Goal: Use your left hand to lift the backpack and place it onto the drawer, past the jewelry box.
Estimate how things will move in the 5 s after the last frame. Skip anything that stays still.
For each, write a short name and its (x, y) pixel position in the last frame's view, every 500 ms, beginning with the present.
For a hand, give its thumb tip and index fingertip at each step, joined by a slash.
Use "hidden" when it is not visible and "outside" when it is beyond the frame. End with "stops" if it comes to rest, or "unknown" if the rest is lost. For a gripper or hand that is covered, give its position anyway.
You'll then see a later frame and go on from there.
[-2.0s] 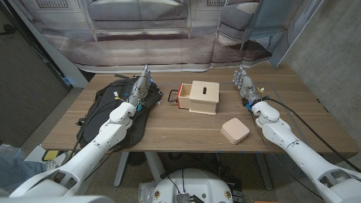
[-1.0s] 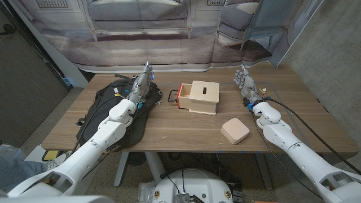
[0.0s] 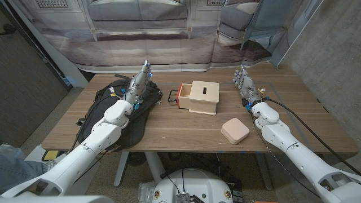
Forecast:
left hand: (147, 60)/(149, 65) (145, 61)/(147, 65) (143, 63)/(146, 65) (143, 65)/(145, 67) (142, 66)/(143, 68) (141, 68)/(141, 69) (141, 70)/(140, 69) (140, 71)/(139, 69) (139, 73)/(138, 69) (138, 76)/(136, 72) (137, 78)/(135, 73)

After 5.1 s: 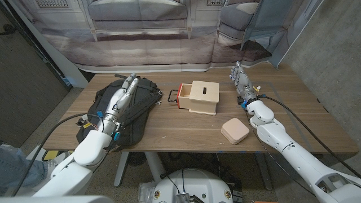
left hand: (136, 79)/(134, 74) (136, 82)/(133, 76) (135, 85)/(131, 78) (133, 88)/(129, 81) (131, 90)/(127, 82) (128, 92)/(125, 83) (125, 96)/(122, 87) (122, 100)/(119, 91) (120, 102)/(118, 92) (118, 105)/(116, 94) (116, 109)/(113, 98)

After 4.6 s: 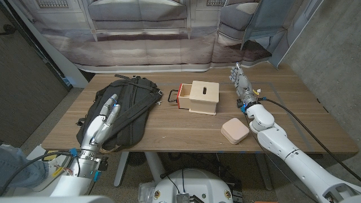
left hand: (118, 105)/(116, 95) (115, 110)/(112, 99) (112, 115)/(108, 104) (110, 119)/(105, 108) (108, 123)/(102, 111) (111, 128)/(100, 114) (116, 134)/(100, 117) (121, 139)/(100, 120) (125, 144)/(102, 122) (129, 149)/(105, 123) (130, 151)/(108, 124)
right hand: (237, 63)/(233, 68) (236, 62)/(231, 67) (234, 61)/(230, 66) (233, 60)/(229, 66) stops

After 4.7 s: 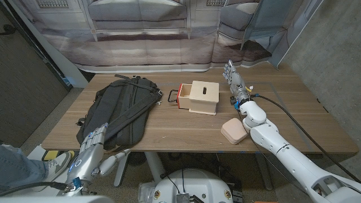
left hand: (130, 151)/(107, 123) (130, 152)/(108, 124) (130, 153)/(110, 124) (129, 156)/(111, 126) (127, 158)/(111, 128) (126, 159)/(111, 130) (125, 160)/(111, 131) (124, 157)/(112, 129) (123, 154)/(112, 127) (121, 152)/(111, 126) (119, 151)/(109, 125)
right hand: (230, 60)/(226, 65) (231, 61)/(227, 66) (232, 61)/(228, 66) (232, 62)/(228, 67) (232, 63)/(228, 68) (232, 64)/(228, 69) (233, 65)/(228, 70) (233, 66)/(229, 71) (234, 67)/(229, 72) stops

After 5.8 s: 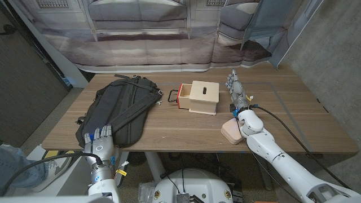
black backpack: (118, 112) (119, 110) (120, 109) (121, 108) (124, 107) (125, 106) (123, 106) (122, 105) (122, 103) (121, 101) (121, 99)
left hand: (118, 148)/(110, 126) (119, 146)/(113, 126) (119, 143)/(116, 128) (119, 140)/(119, 129) (120, 136)/(121, 128) (120, 134)/(121, 127) (116, 132)/(116, 124) (113, 129)/(111, 120) (111, 123)/(109, 113) (109, 117)/(106, 107) (107, 108)/(106, 98)
right hand: (234, 70)/(230, 76) (236, 70)/(232, 76) (238, 71)/(234, 76) stops

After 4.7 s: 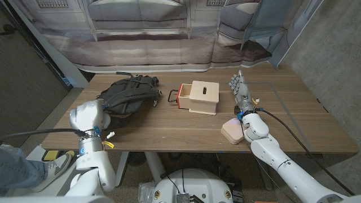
black backpack: (121, 100) (121, 98) (121, 95) (121, 92) (121, 90) (121, 86) (121, 82) (122, 79) (123, 75) (125, 72) (127, 68)
left hand: (108, 114)/(105, 104) (107, 104)/(106, 95) (107, 94)/(106, 85) (107, 86)/(106, 76) (107, 78)/(107, 68) (107, 69)/(108, 60) (108, 62)/(109, 53) (109, 55)/(110, 47) (108, 48)/(111, 41) (110, 42)/(113, 35) (112, 34)/(115, 27)

